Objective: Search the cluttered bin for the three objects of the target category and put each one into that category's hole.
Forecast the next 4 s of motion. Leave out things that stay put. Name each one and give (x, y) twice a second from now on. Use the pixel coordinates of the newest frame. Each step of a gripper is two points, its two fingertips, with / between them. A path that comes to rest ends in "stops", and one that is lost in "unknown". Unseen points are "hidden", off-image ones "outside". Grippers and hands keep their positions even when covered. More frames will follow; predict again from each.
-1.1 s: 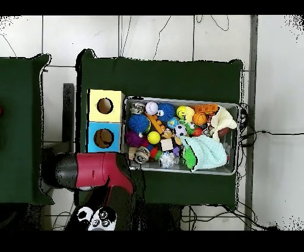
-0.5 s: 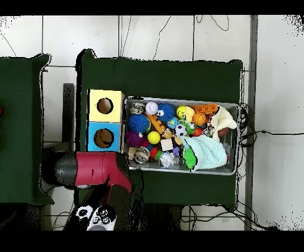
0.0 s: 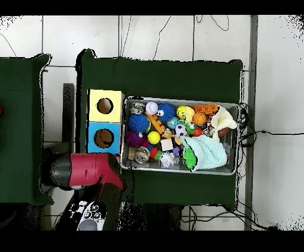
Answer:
multicolored sequin ball: hidden hidden hidden hidden (106, 165) (135, 150) (152, 149) (156, 149) (156, 147)
gripper: (102, 168)/(102, 168) (101, 168)/(101, 168) (96, 172)/(97, 172) (92, 180)/(92, 180) (108, 163)/(108, 163) (140, 147)/(141, 147) (159, 149)/(159, 149) (152, 149)/(161, 149) (149, 148)/(159, 148)

